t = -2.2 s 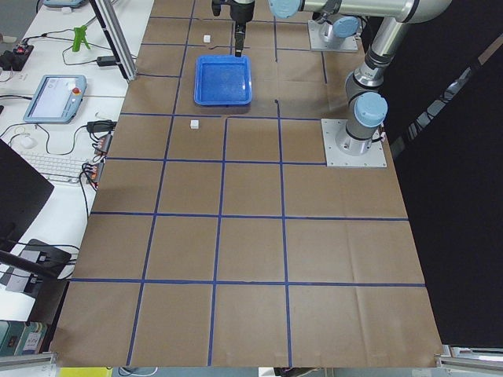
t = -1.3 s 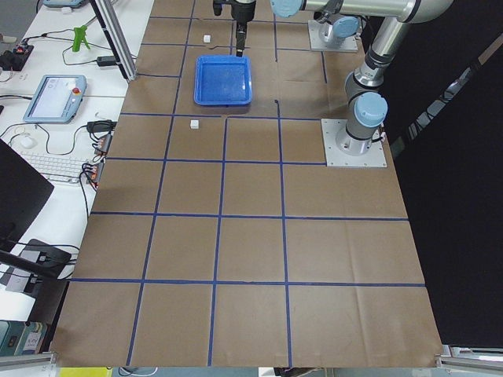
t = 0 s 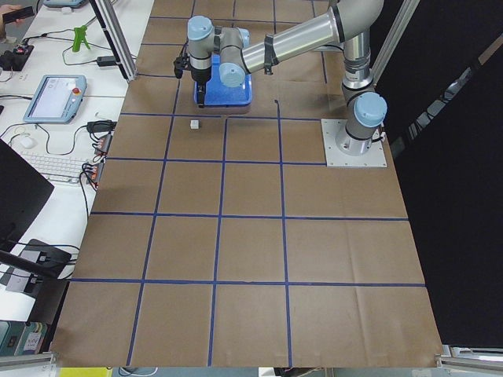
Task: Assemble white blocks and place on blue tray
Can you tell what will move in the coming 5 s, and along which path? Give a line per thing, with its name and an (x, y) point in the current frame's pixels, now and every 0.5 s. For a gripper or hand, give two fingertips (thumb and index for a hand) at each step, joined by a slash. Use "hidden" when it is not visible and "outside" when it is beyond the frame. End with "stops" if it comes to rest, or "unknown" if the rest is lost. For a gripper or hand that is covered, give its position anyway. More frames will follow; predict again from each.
small white block: (195, 124) (195, 124) (195, 124) (194, 123) (199, 113) (209, 98) (219, 83) (221, 82) (224, 82) stops
person's hand: (21, 20)/(24, 7) (24, 20)/(34, 9) (27, 20)/(45, 11) (29, 24)/(46, 13) (28, 30)/(41, 21) (24, 36)/(33, 33) (21, 43)/(26, 44) stops
robot's left gripper: (202, 106)/(204, 91) (198, 124)/(202, 109) (198, 129)/(201, 115) (196, 127)/(198, 119) (194, 120)/(196, 114) (203, 96)/(208, 93) (216, 86)/(223, 85) (224, 82)/(231, 82) (222, 84)/(229, 84) (223, 85)/(230, 85) (220, 81)/(234, 81)
robot's right gripper: outside outside outside outside outside outside (216, 8)/(199, 9) (213, 25)/(197, 25) (216, 36)/(201, 36) (218, 39)/(203, 39) (215, 40)/(206, 40)

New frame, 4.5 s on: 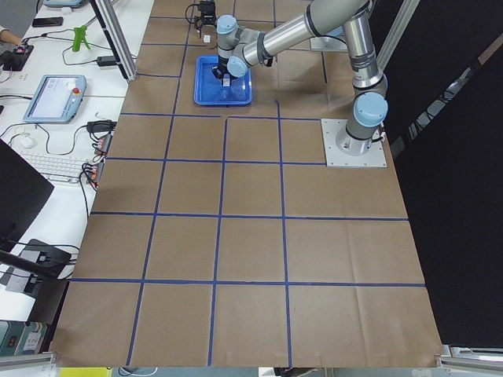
small white block: (207, 38) (208, 38) (206, 35) (204, 28) (206, 28) (210, 41) (215, 59) (220, 69) (223, 73) (225, 77) (226, 78)
robot's left gripper: (223, 85)/(230, 85) (220, 80)/(235, 80) (229, 62)/(248, 59) (233, 55)/(250, 46) (232, 54)/(237, 42) (234, 54)/(234, 40) stops
robot's right gripper: (218, 40)/(204, 39) (215, 40)/(206, 40) (212, 39)/(206, 39) (209, 30)/(202, 29) (212, 31)/(205, 30) (215, 46)/(208, 45) (222, 65)/(216, 64) (226, 75)/(220, 74) (228, 77)/(222, 76) stops

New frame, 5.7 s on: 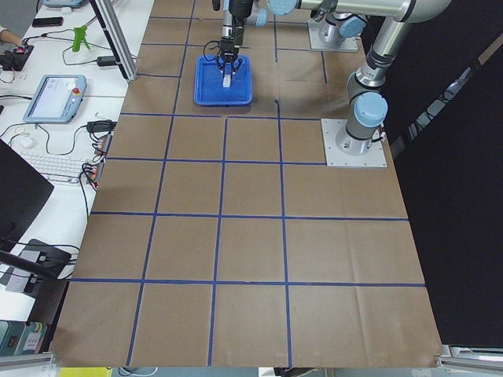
robot's right gripper: (232, 80)/(225, 79) (232, 81)/(226, 80) (232, 81)/(225, 80) (232, 81)/(225, 80) (231, 81)/(225, 80) (232, 81)/(225, 80) (233, 81)/(224, 80) (233, 80)/(223, 79) (232, 74)/(216, 71) (231, 57)/(214, 52) (232, 35)/(219, 28)

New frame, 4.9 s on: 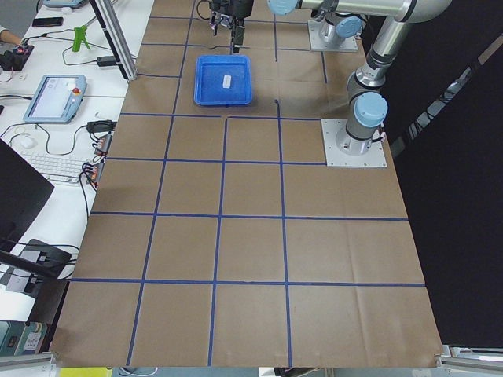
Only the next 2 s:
robot's right gripper: (232, 40)/(217, 34) (234, 23)/(225, 14) (239, 0)/outside outside outside

